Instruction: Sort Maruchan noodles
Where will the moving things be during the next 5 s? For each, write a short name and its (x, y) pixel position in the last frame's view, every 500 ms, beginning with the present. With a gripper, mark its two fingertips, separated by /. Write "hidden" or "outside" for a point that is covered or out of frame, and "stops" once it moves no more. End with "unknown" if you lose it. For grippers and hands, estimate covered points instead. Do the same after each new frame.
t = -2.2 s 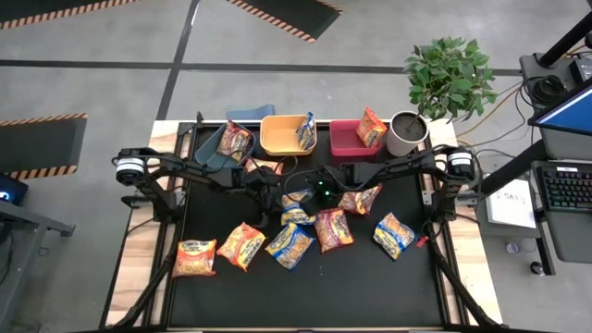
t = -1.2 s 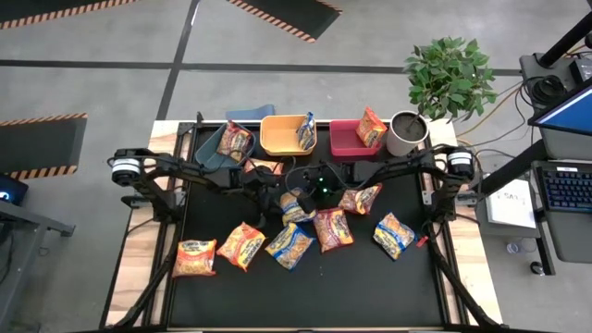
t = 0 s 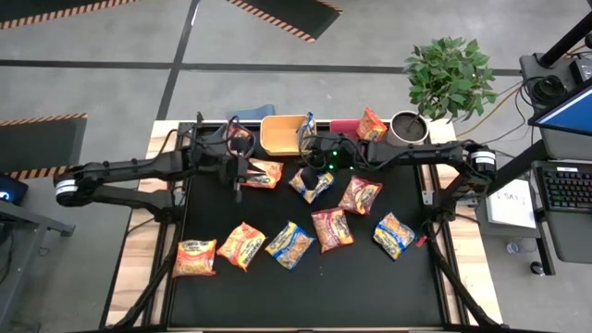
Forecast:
left gripper: (238, 202)/(265, 174) (247, 203)/(272, 175) (254, 206)/(277, 182) (260, 210)/(282, 188) (265, 213)/(288, 191) (266, 213)/(288, 191) (266, 213)/(288, 191) (267, 213)/(289, 192) (269, 214)/(290, 193) stops
right gripper: (312, 189)/(305, 177) (313, 196)/(305, 184) (311, 201)/(303, 189) (315, 199)/(307, 187) (325, 195)/(315, 183) (324, 195)/(315, 183) (324, 195)/(315, 183) (323, 194)/(314, 183) (322, 195)/(313, 183) stops

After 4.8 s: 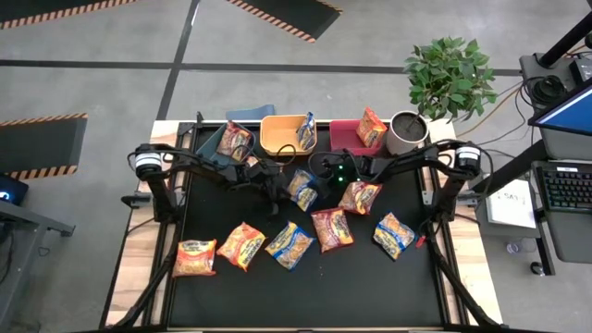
blue Maruchan noodle packet: (302, 189) (302, 189) (302, 189) (304, 185) (299, 169) (295, 154) (296, 143) (296, 132) stops
left gripper: (273, 216)/(291, 195) (274, 216)/(292, 196) (273, 216)/(291, 196) (261, 210)/(282, 187) (247, 197)/(263, 169) (242, 189)/(254, 159) (243, 187)/(253, 157) (244, 185)/(252, 154) (244, 184)/(252, 154) (244, 184)/(252, 154) (247, 190)/(257, 161)
right gripper: (319, 195)/(311, 183) (318, 196)/(309, 184) (317, 196)/(308, 184) (320, 192)/(309, 179) (315, 176)/(304, 164) (308, 160)/(300, 149) (304, 149)/(301, 137) (300, 137)/(301, 126) (296, 138)/(304, 122) (292, 141)/(306, 119) (306, 171)/(314, 146)

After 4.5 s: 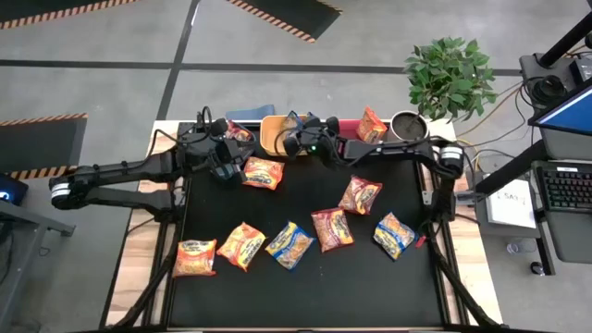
orange Maruchan noodle packet: (263, 173) (263, 173) (263, 173) (263, 173) (264, 173) (265, 175) (270, 179) (274, 184) stops
left gripper: (244, 184)/(252, 154) (247, 190)/(257, 161) (251, 196)/(262, 168) (256, 202)/(267, 176) (263, 200)/(270, 175) (264, 201)/(270, 178) (258, 208)/(268, 183) (253, 215)/(265, 189) (249, 219)/(263, 193) stops
right gripper: (292, 141)/(306, 119) (306, 171)/(314, 146) (320, 201)/(321, 173) (328, 219)/(329, 190) (328, 219)/(329, 190) (329, 218)/(328, 189) (329, 214)/(324, 186) (330, 209)/(320, 184) (325, 203)/(313, 180) (312, 196)/(302, 176) (302, 198)/(292, 180)

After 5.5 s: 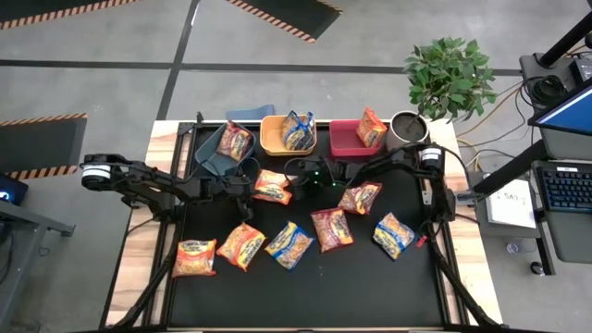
orange Maruchan noodle packet: (273, 187) (272, 186) (271, 185) (276, 185) (294, 173) (318, 149) (349, 135) (364, 126) (364, 126) (362, 129) (361, 130)
left gripper: (247, 220)/(258, 193) (247, 220)/(258, 193) (248, 219)/(259, 192) (246, 217)/(259, 187) (238, 205)/(255, 170) (234, 197)/(251, 157) (235, 194)/(250, 152) stops
right gripper: (297, 199)/(288, 183) (295, 199)/(286, 183) (293, 198)/(284, 183) (295, 197)/(287, 183) (313, 184)/(304, 170) (331, 160)/(327, 147) (342, 139)/(353, 129) (345, 135)/(362, 127) stops

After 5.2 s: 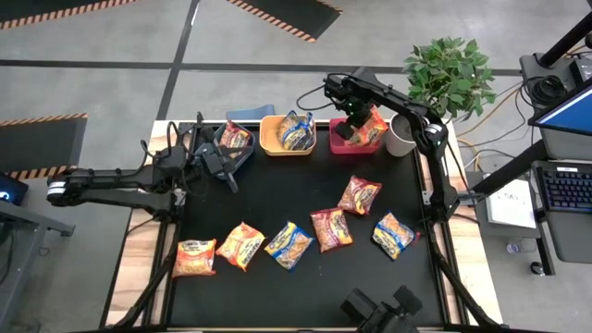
dark red Maruchan noodle packet: (360, 195) (360, 195) (360, 195) (360, 195) (360, 195) (359, 195) (354, 194) (330, 183) (323, 180) (321, 180) (318, 182)
right gripper: (346, 135)/(361, 125) (347, 133)/(362, 124) (347, 127)/(362, 117) (342, 137)/(356, 123) (347, 175)/(356, 158) (353, 207)/(357, 189) (355, 213)/(354, 192) (334, 204)/(327, 181) (328, 199)/(322, 176) (328, 198)/(321, 177) (326, 202)/(315, 179)

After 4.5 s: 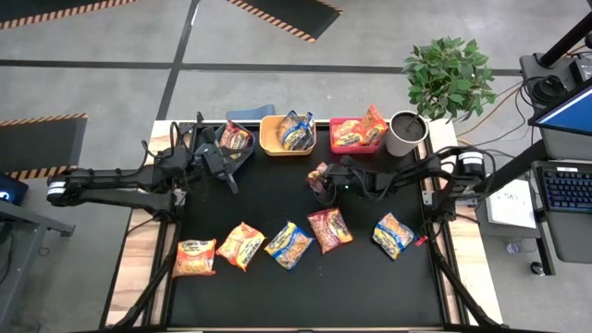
dark red Maruchan noodle packet: (321, 179) (318, 182) (317, 183) (317, 184) (318, 184) (318, 184) (318, 184) (318, 186) (309, 189) (291, 192) (280, 193)
left gripper: (236, 193)/(250, 151) (236, 194)/(252, 153) (245, 198)/(261, 159) (259, 204)/(278, 169) (274, 210)/(295, 179) (282, 213)/(300, 185) (289, 213)/(306, 187) (291, 214)/(309, 188) (285, 214)/(305, 184) (269, 209)/(292, 176) (254, 210)/(277, 178)
right gripper: (328, 198)/(322, 177) (326, 202)/(316, 179) (328, 205)/(315, 182) (332, 207)/(320, 184) (336, 209)/(324, 186) (337, 209)/(325, 186) (337, 209)/(325, 186) (338, 208)/(326, 184) (338, 200)/(327, 175) (336, 193)/(326, 168) (331, 197)/(321, 173)

